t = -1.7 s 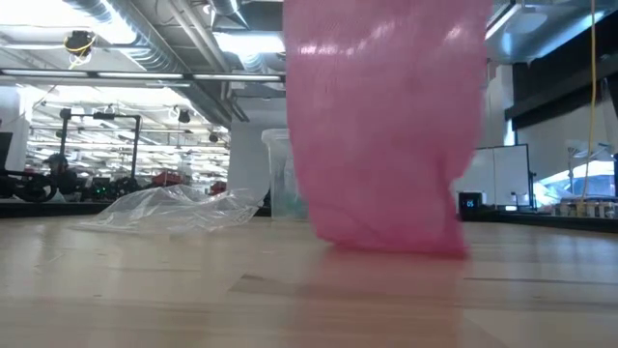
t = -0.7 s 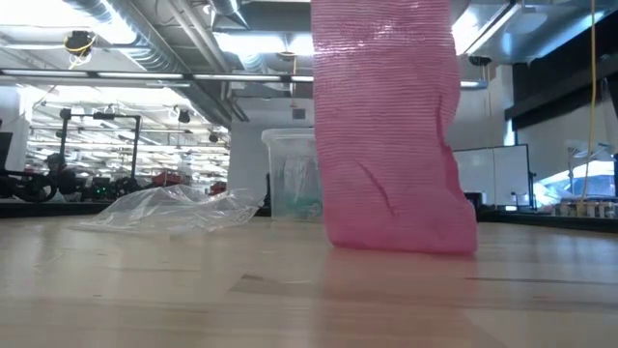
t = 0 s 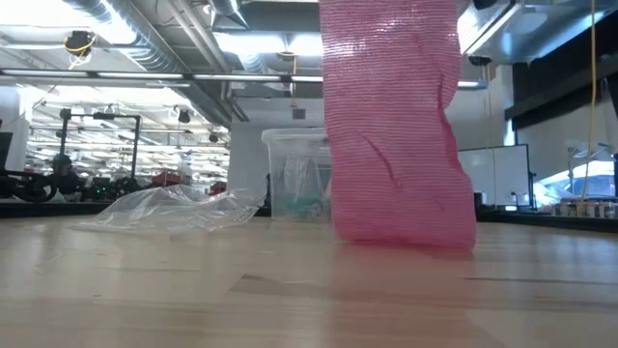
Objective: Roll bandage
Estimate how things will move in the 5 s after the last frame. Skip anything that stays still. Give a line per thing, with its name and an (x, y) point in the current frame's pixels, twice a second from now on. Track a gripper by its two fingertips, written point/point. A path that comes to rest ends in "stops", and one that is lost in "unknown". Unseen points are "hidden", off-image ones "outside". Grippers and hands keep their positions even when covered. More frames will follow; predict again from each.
robot's right gripper: outside outside outside/(404, 17) outside outside (363, 5)/(363, 5) outside outside outside/(372, 4) outside/(372, 8) (373, 1)/(371, 7)

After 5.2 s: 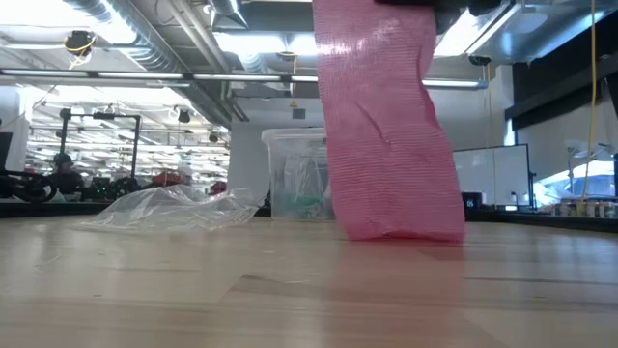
pink bandage roll: (385, 119) (444, 112) (562, 102) (492, 27) hidden (355, 24) (331, 43) (320, 54) (312, 64) (318, 72) (331, 80)
robot's left gripper: outside outside outside outside outside outside outside outside (288, 7)/(289, 6) (277, 22)/(277, 21) (278, 22)/(278, 21)
robot's right gripper: outside outside outside outside outside outside outside (321, 37)/(330, 64) (320, 35)/(336, 71) (320, 32)/(335, 72) outside/(341, 38)

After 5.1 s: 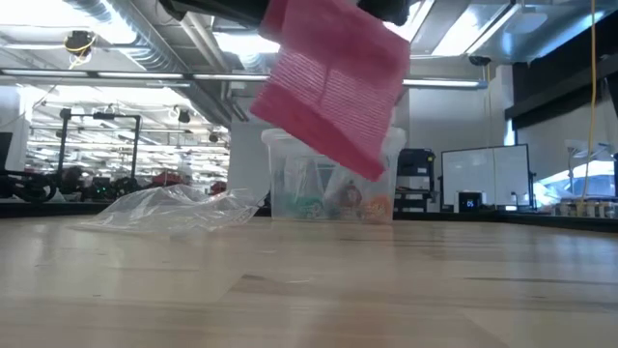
pink bandage roll: (333, 82) (335, 84) (343, 81) (361, 72) (372, 45) (370, 15) (375, 33) (393, 61) (398, 65) (398, 58) (389, 32)
robot's left gripper: (278, 21)/(278, 20) (277, 20)/(277, 19) outside outside outside outside outside outside outside outside outside
robot's right gripper: outside/(351, 27) outside (560, 81)/(504, 106) (417, 36)/(397, 78) outside outside (369, 64)/(369, 64) (393, 128)/(393, 128) (398, 136)/(398, 136) (395, 111)/(391, 121) outside/(402, 33)

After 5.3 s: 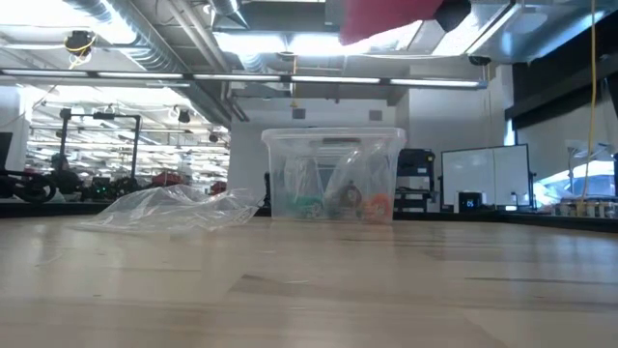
pink bandage roll: (383, 15) (374, 16) (353, 35) (314, 83) (289, 120) (320, 117) (341, 111) (357, 109) (364, 110) (363, 110) (350, 108)
robot's right gripper: outside/(397, 16) outside outside/(400, 18) outside outside/(397, 2) outside outside/(356, 4) outside outside (332, 23)/(332, 23) outside

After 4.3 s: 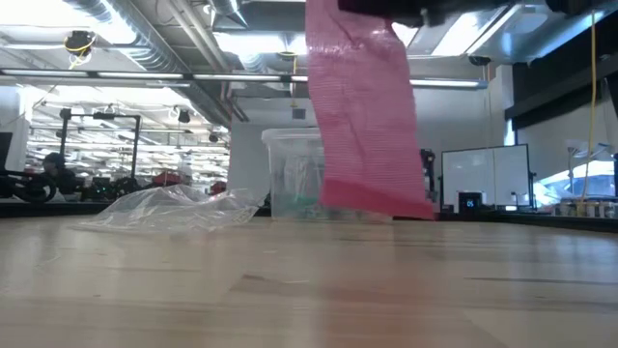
pink bandage roll: (368, 111) (355, 109) (342, 106) (316, 106) (318, 108) (324, 108) (330, 107) (350, 114) (423, 95) (497, 39) hidden
robot's right gripper: (339, 11)/(339, 11) outside outside outside outside outside outside outside outside outside outside

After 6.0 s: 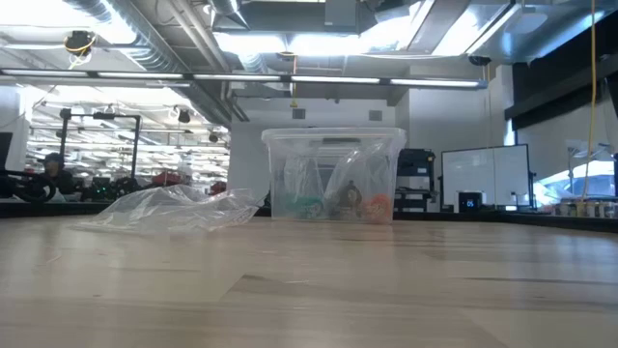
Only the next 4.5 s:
pink bandage roll: hidden hidden (350, 72) (279, 107) (284, 130) (346, 157) (377, 180) (386, 203) (386, 216) (386, 217)
clear plastic bag: (174, 210) (174, 210) (174, 210) (171, 210) (188, 209) (201, 208) stops
robot's left gripper: outside outside outside outside outside outside outside (283, 81)/(283, 75) (238, 243)/(233, 253) (333, 236)/(339, 247)
robot's right gripper: outside outside outside outside outside outside outside outside/(534, 3) (541, 125)/(490, 158) (415, 236)/(410, 232)

